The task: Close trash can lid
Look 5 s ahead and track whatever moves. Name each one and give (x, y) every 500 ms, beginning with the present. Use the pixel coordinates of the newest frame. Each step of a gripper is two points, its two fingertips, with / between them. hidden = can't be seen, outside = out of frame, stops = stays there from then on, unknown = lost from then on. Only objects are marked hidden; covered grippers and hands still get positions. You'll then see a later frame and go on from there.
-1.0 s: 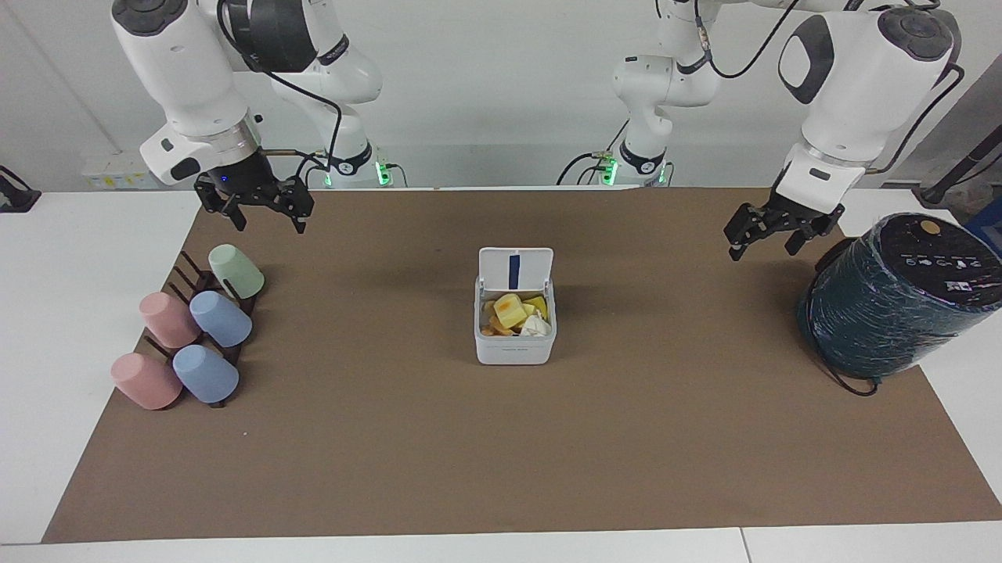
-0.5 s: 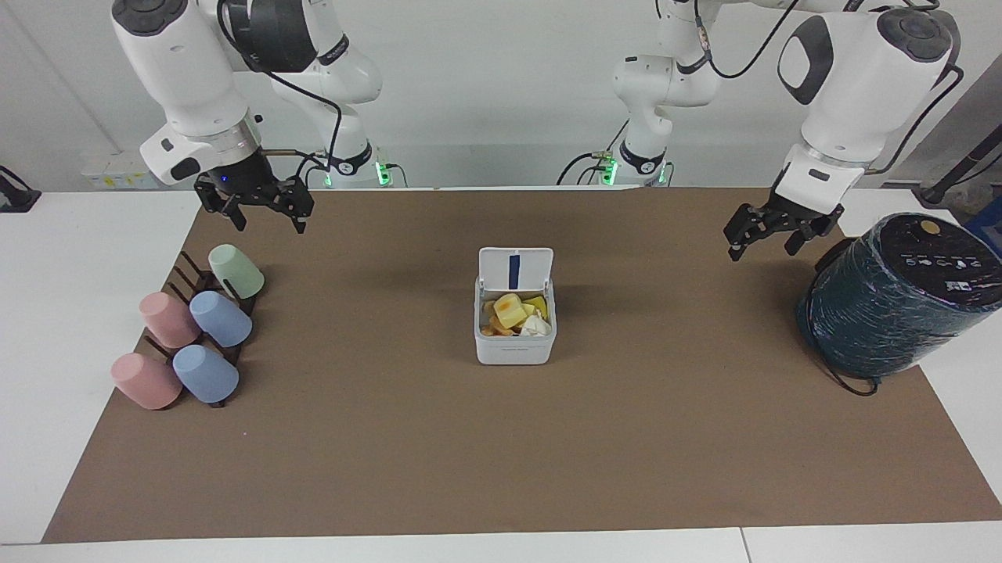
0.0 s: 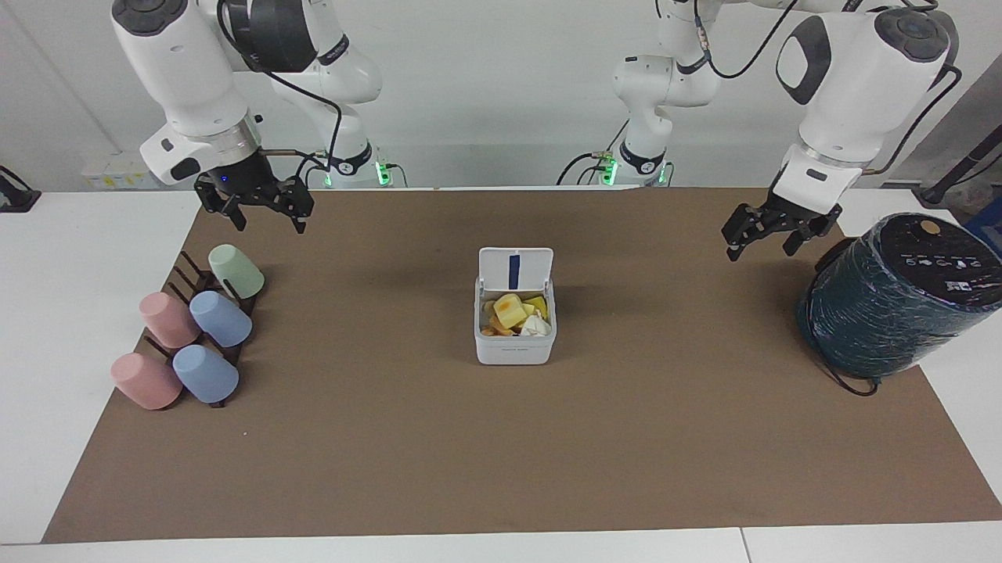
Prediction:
metal grabber tongs: hidden hidden (397, 505) (413, 551) hidden hidden hidden hidden hidden hidden hidden
right gripper: (733, 260)/(789, 255) (733, 260)/(789, 255) (734, 261)/(790, 255) (730, 261)/(786, 257) (728, 261)/(785, 256) (710, 258)/(767, 254) (641, 242)/(696, 241) (575, 224)/(621, 225) (531, 221)/(555, 221) (521, 223)/(537, 225) (507, 233)/(516, 235)

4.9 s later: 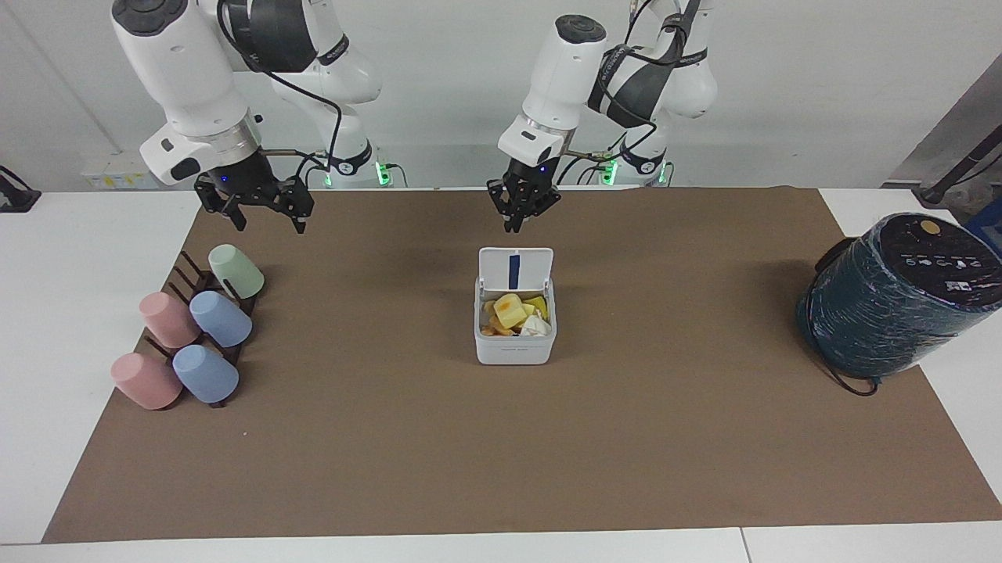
white trash can lid: (515, 269) (515, 269) (515, 271) (515, 280) (515, 284) (515, 294) (515, 305) stops
right gripper: (507, 231)/(517, 233) (504, 246)/(510, 246) (506, 250)/(513, 250) (514, 273)/(518, 273) (516, 288)/(520, 288) (518, 309)/(522, 309) (514, 335)/(518, 335) (525, 331)/(531, 331) (581, 324)/(587, 324) (684, 310)/(702, 310) (747, 296)/(789, 294)

